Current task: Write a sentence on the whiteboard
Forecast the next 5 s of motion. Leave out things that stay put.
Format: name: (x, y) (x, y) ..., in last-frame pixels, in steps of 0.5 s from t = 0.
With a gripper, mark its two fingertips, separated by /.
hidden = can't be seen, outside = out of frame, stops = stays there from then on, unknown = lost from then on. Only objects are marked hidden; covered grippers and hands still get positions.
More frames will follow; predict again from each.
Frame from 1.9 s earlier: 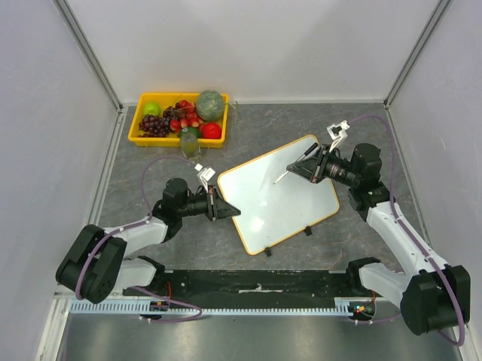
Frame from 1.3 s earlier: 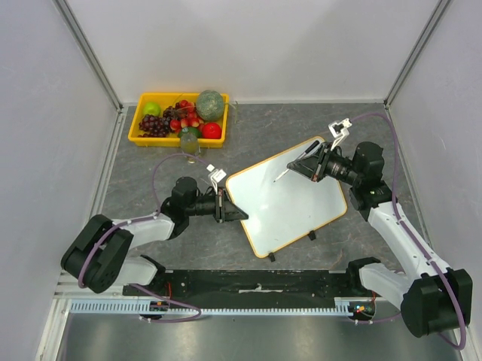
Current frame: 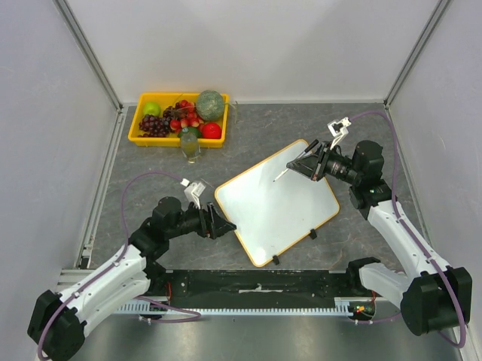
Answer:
white marker with black cap: (296, 160) (294, 162) (291, 164) (291, 165) (291, 166) (290, 165) (290, 168) (283, 170) (266, 174) (258, 169) (257, 165)
robot's left gripper: (224, 221)/(235, 225) (230, 220)/(233, 220) (233, 214)/(233, 214) stops
robot's right gripper: (290, 164)/(290, 164) (290, 164)/(290, 164) (288, 166)/(288, 166) (286, 165)/(286, 165) (285, 169)/(285, 168) (284, 168)/(284, 168) (284, 170)/(284, 170) (278, 171)/(278, 171) (260, 177)/(260, 176) (252, 168)/(252, 168) (253, 166)/(253, 166)

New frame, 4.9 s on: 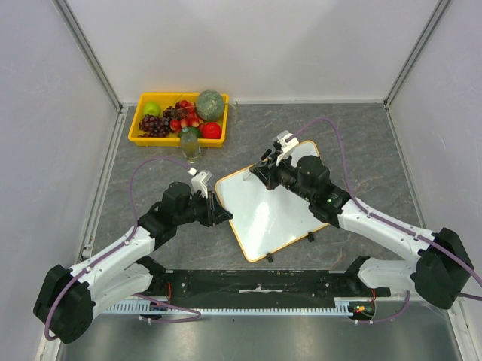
robot's right gripper: (253, 166)/(253, 166) (253, 169)/(254, 169) (256, 172)/(256, 172) (252, 164)/(253, 164) (252, 166)/(252, 166) (255, 171)/(255, 171) (254, 177)/(255, 177) (252, 178)/(252, 178) (261, 170)/(261, 170) stops

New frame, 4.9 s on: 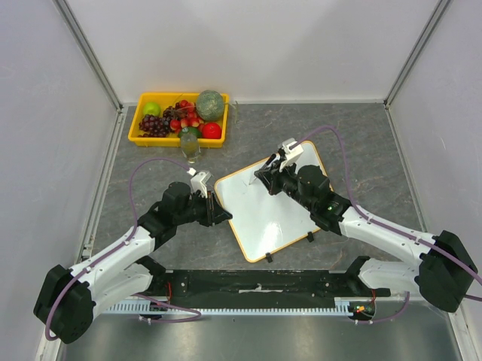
white marker with black cap: (263, 169) (265, 170) (266, 170) (263, 170) (262, 171) (266, 170) (269, 164) (272, 167) (276, 164) (275, 162) (274, 168)
robot's right gripper: (259, 170)/(259, 170) (262, 174)/(262, 174) (264, 169)/(264, 169) (261, 167)/(262, 167) (259, 172)/(259, 172) (262, 172)/(262, 172) (266, 165)/(266, 165) (269, 169)/(269, 169) (272, 167)/(272, 167) (272, 163)/(272, 163) (271, 169)/(272, 169)

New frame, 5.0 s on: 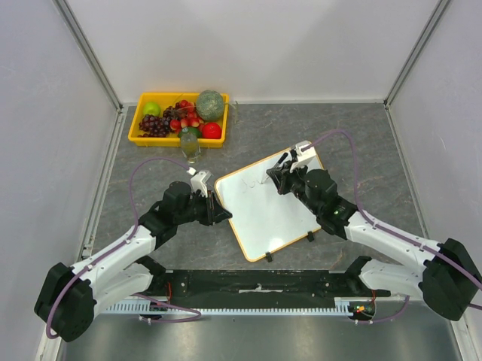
white marker with black cap: (274, 168) (272, 177) (281, 175) (289, 166) (290, 167) (285, 170) (284, 169) (281, 169) (279, 171) (274, 172) (275, 180)
robot's left gripper: (228, 214)/(230, 214) (228, 214)/(230, 214) (228, 213)/(230, 214) (220, 213)/(232, 216) (217, 207)/(229, 211) (244, 187)/(256, 196) (270, 189)/(275, 194) (274, 193)/(274, 193) (270, 196)/(270, 196) (266, 200)/(266, 200) (267, 207)/(267, 207)
robot's right gripper: (271, 169)/(272, 169) (269, 179)/(269, 178) (277, 177)/(277, 177) (284, 168)/(284, 168) (284, 169)/(284, 169) (276, 174)/(276, 174) (275, 174)/(275, 174) (271, 175)/(272, 174) (269, 178)/(269, 178) (268, 180)/(277, 166) (270, 186)/(269, 175)

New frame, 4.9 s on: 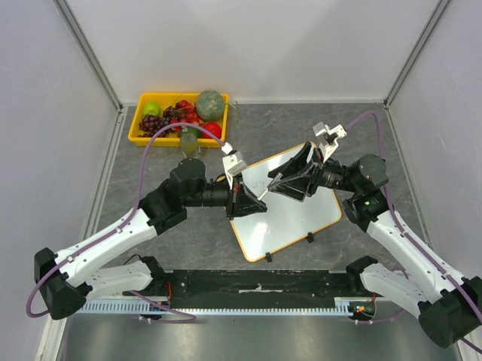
white marker with black cap: (275, 180) (277, 181) (276, 183) (281, 179) (291, 172) (295, 170) (296, 170) (298, 170) (300, 171) (294, 172) (291, 168)
robot's left gripper: (267, 207)/(267, 207) (267, 209)/(267, 209) (267, 210)/(267, 210) (243, 192)/(259, 207) (210, 200)/(226, 200) (233, 200)/(238, 201) (239, 202)/(239, 202) stops
robot's right gripper: (270, 185)/(269, 173) (268, 189)/(267, 181) (264, 189)/(264, 189) (268, 183)/(268, 183) (287, 171)/(287, 171) (289, 171)/(290, 170) (290, 171)/(290, 170) (291, 171)/(291, 171) (294, 171)/(295, 171) (285, 177)/(285, 176) (283, 168)/(283, 168)

